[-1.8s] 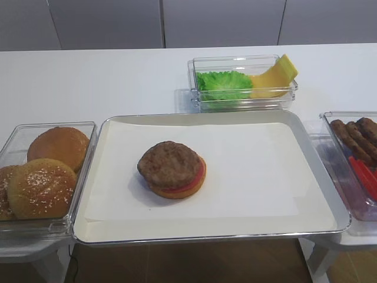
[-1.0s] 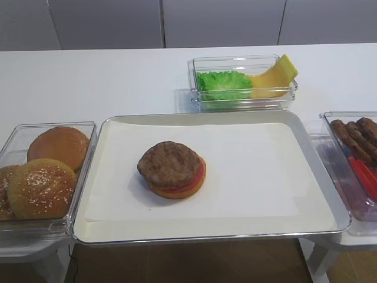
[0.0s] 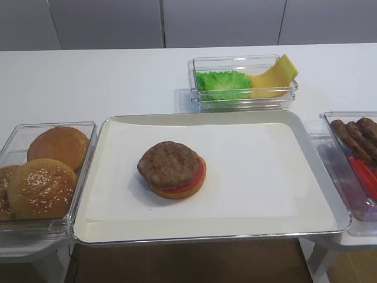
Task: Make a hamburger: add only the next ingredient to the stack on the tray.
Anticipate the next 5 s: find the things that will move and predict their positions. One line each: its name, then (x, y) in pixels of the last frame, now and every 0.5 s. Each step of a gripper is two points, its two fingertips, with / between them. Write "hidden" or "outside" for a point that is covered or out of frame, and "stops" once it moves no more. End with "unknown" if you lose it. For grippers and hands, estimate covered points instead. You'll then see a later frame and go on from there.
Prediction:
robot's right gripper: outside outside outside (354, 86)/outside (304, 56)/(327, 59) (287, 70)/(300, 72) (289, 76)/(292, 76) (290, 75)/(291, 75) (286, 75)/(295, 76) (287, 71)/(296, 73) (291, 71)/(292, 72)

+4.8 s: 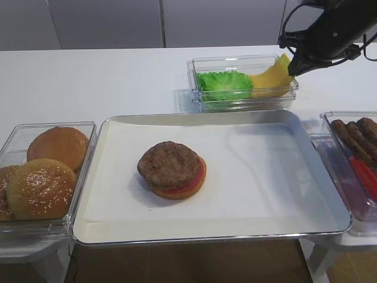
yellow cheese slice: (275, 77) (282, 70) (289, 62) (285, 57) (232, 85) (168, 123) (138, 149) (150, 159) (157, 162) (164, 165) (165, 165)
robot's right gripper: (290, 71)/(292, 72) (292, 70)/(292, 70) (297, 51)/(298, 51) (298, 32)/(298, 32) (245, 69)/(246, 69) (163, 105)/(164, 105) (135, 131)/(136, 131) (166, 141)/(167, 141) (183, 141)/(184, 141) (188, 148)/(188, 148) (179, 157)/(203, 145)

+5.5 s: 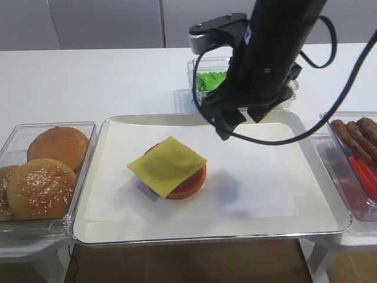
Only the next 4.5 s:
robot's right gripper: (223, 135)/(250, 120) (305, 102)/(335, 95) outside outside outside stops

